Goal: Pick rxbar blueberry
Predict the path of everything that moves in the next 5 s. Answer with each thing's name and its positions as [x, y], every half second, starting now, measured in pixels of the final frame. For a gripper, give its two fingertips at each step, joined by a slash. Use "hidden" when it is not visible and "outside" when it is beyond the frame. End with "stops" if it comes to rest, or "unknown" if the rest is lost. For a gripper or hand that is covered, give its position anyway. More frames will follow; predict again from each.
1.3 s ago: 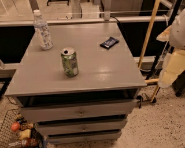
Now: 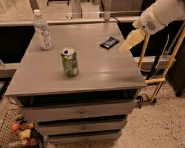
robot gripper with yellow fingers: [121, 51]/[134, 25] [118, 50]/[132, 25] [112, 49]/[126, 25] [107, 49]/[120, 27] [103, 51]/[118, 30] [100, 52]/[115, 34] [98, 51]/[113, 36] [97, 50]/[112, 37] [98, 48]/[110, 39] [99, 46]/[107, 40] [100, 45]/[105, 41]

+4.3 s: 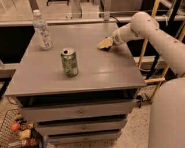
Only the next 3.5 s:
dark blue RXBAR snack bar: [108, 44] [108, 43] [108, 39] [107, 34] [107, 28] [106, 27] [105, 26] [104, 25]
robot gripper with yellow fingers: [99, 47]/[108, 39] [99, 46]/[106, 41] [100, 41]/[104, 37] [101, 34]/[104, 30] [102, 27]/[103, 24] [101, 23]/[103, 21] [101, 20]/[103, 17] [101, 17]/[102, 15]

